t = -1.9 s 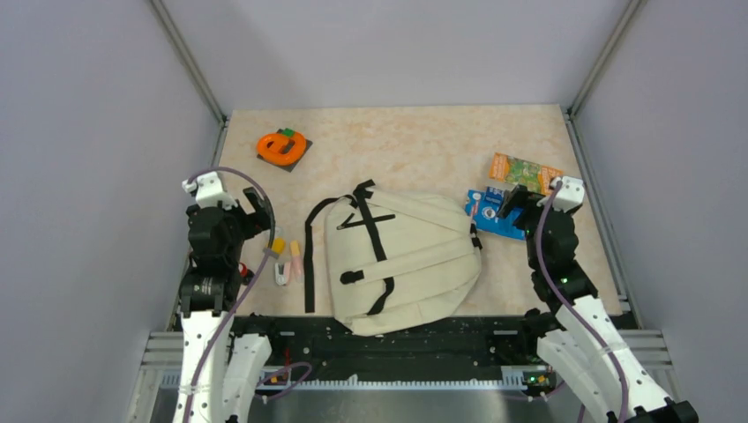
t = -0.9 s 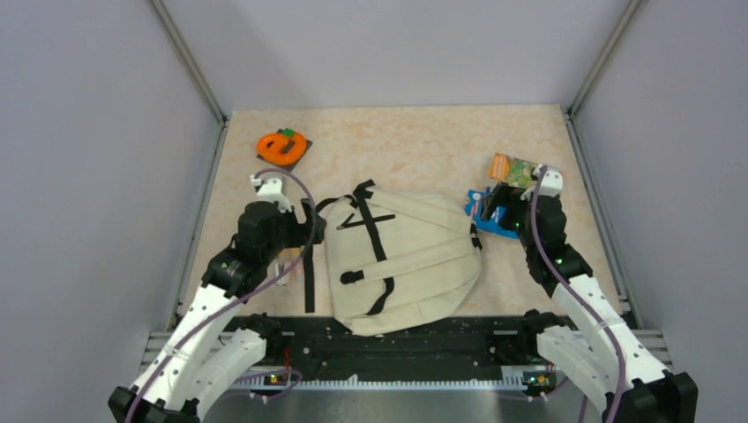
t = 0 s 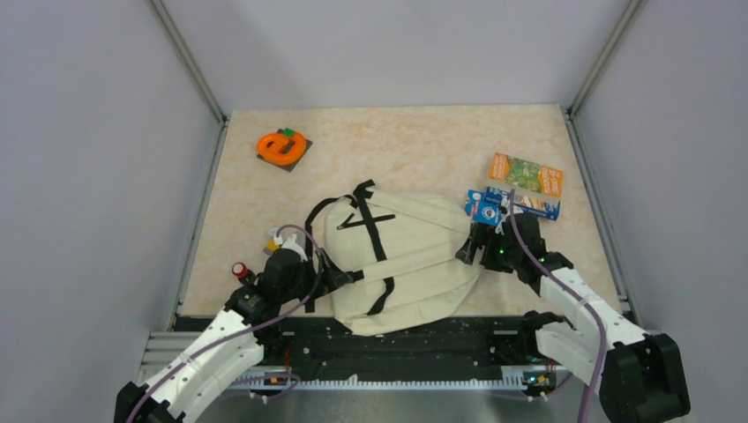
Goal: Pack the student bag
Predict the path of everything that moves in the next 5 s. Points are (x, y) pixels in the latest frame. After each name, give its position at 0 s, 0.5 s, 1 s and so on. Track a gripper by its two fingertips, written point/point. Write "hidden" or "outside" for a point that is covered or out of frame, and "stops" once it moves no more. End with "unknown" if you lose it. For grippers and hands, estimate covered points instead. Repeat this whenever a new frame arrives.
cream backpack with black straps: (400, 259) (392, 258) (406, 233) (436, 190) (437, 187) (435, 180) (402, 202) (386, 220) (380, 226) (364, 225) (360, 224)
robot's left gripper: (327, 290)/(350, 279) (325, 288)/(348, 280) (350, 213)/(379, 224) (424, 223)/(452, 251) (429, 207)/(459, 232) (429, 200)/(429, 200) (384, 201)/(384, 201) (371, 213)/(371, 213) (369, 216)/(369, 217) (360, 208)/(360, 208) (361, 207)/(361, 207)
robot's right gripper: (457, 254)/(483, 260) (455, 261)/(457, 262) (454, 205)/(455, 205) (467, 174)/(467, 175) (467, 174)/(468, 174) (463, 158)/(485, 163) (461, 176)/(491, 162) (447, 215)/(465, 179) (437, 225)/(442, 186) (422, 243)/(425, 203) (404, 216)/(406, 211)

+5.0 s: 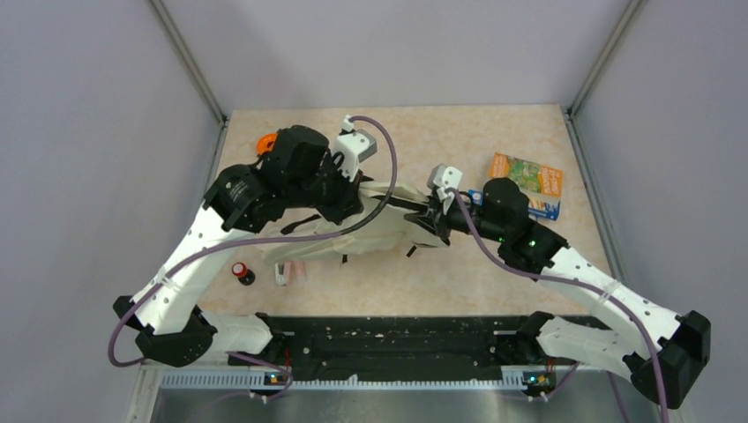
cream backpack with black straps: (360, 224) (404, 191) (427, 200) (408, 239) (393, 255) stops
robot's left gripper: (360, 206)/(361, 207) (328, 153)/(363, 178) (340, 172)/(373, 194) (348, 193)/(379, 214) (357, 205)/(385, 224) (354, 207)/(383, 225) (362, 211)/(390, 226) (363, 207)/(390, 217) (370, 214)/(386, 220) (378, 216)/(388, 220) (382, 220)/(382, 220)
robot's right gripper: (405, 213)/(406, 211) (431, 198)/(432, 197) (455, 197)/(457, 198) (458, 247)/(460, 248) (438, 248)/(440, 248) (434, 232)/(460, 235) (448, 231)/(467, 232) (455, 255)/(458, 255) stops

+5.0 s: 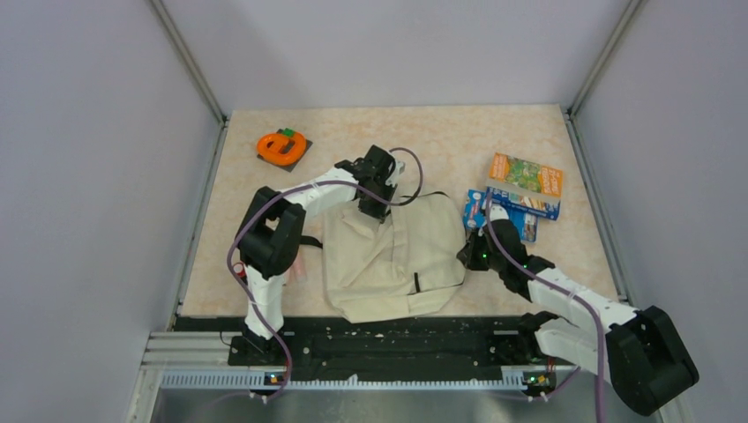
robot's left gripper: (382, 220)/(382, 220) (388, 218)/(388, 218) (378, 215)/(383, 217) (375, 218)/(387, 222) (377, 221)/(388, 226) (385, 223)/(385, 223) (392, 229)/(392, 229) (388, 244)/(388, 244) stops
robot's right gripper: (459, 254)/(459, 255) (457, 247)/(462, 248) (450, 245)/(459, 245) (448, 245)/(458, 245) (447, 246)/(457, 246) (447, 246)/(457, 246) (448, 247)/(460, 247) (431, 239)/(448, 237) (415, 230)/(433, 226) (424, 220)/(441, 217) (395, 227)/(409, 223)

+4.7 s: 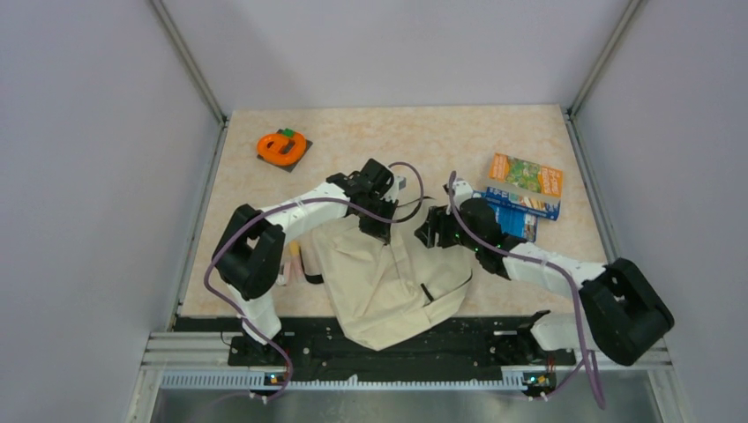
cream backpack with black straps: (389, 269) (389, 269) (389, 269) (389, 269) (389, 269) (390, 272) (397, 271) (403, 267) stops
robot's left gripper: (389, 242)/(389, 242) (388, 241)/(388, 241) (387, 238)/(387, 238) (389, 240)/(389, 240) (388, 240)/(388, 240) (389, 240)/(389, 240) (400, 250)/(400, 250) (409, 274)/(409, 274) (406, 287)/(406, 287) (404, 293)/(404, 293) (412, 308)/(412, 308)
robot's right gripper: (416, 231)/(431, 227) (391, 229)/(403, 224) (392, 226)/(404, 222) (391, 218)/(400, 215) (384, 224)/(392, 221) (388, 223)/(388, 223) (400, 216)/(400, 216) (407, 212)/(407, 212) stops

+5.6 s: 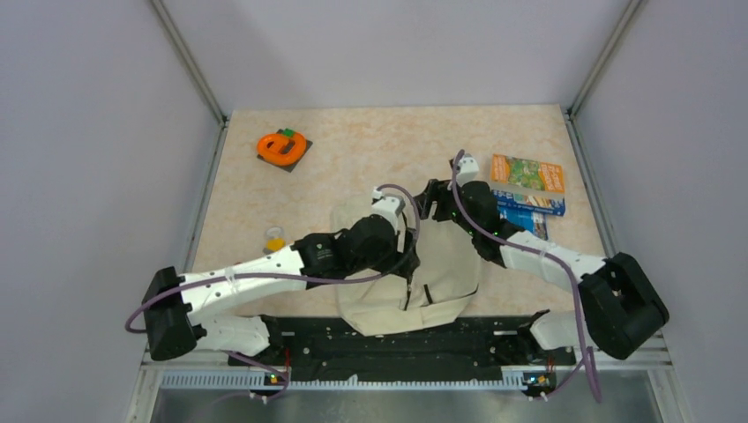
robot's left gripper: (390, 253)/(418, 261) (365, 251)/(393, 255) (364, 255)/(392, 258) (378, 253)/(406, 259) (387, 250)/(418, 259) (374, 265)/(405, 273) (380, 256)/(387, 257) (373, 246)/(375, 246) (365, 237)/(392, 241) (338, 228)/(370, 227) (294, 264)/(320, 254)
robot's right gripper: (413, 198)/(433, 196) (408, 242)/(429, 237) (409, 251)/(422, 248) (429, 256)/(430, 256) (431, 259)/(431, 259) (431, 260)/(431, 260) (431, 258)/(431, 258) (428, 255)/(428, 255) (427, 254)/(428, 254) (418, 251)/(440, 249) (424, 244)/(447, 242)

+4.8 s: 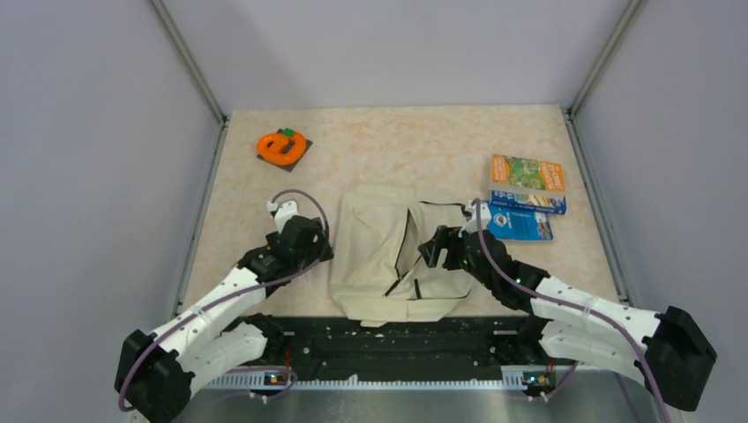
pink and orange highlighter: hidden hidden hidden hidden hidden (337, 244) (377, 250) (397, 252) (410, 253) (417, 251) (408, 258)
robot's left gripper: (299, 256)/(328, 247) (293, 269)/(312, 260) (294, 270)/(310, 263) (297, 271)/(309, 265) (301, 266)/(309, 263) (335, 251)/(344, 252) (384, 262)/(391, 267) (404, 269)/(411, 275) (395, 259)/(417, 274) (367, 245)/(395, 255) (349, 245)/(377, 251)
robot's right gripper: (421, 246)/(444, 244) (427, 245)/(450, 243) (427, 246)/(451, 244) (427, 247)/(451, 246) (428, 246)/(452, 245) (431, 243)/(455, 241) (408, 242)/(428, 237) (404, 249)/(414, 245) (412, 240)/(415, 239) (419, 228)/(423, 228) (404, 237)/(417, 235)

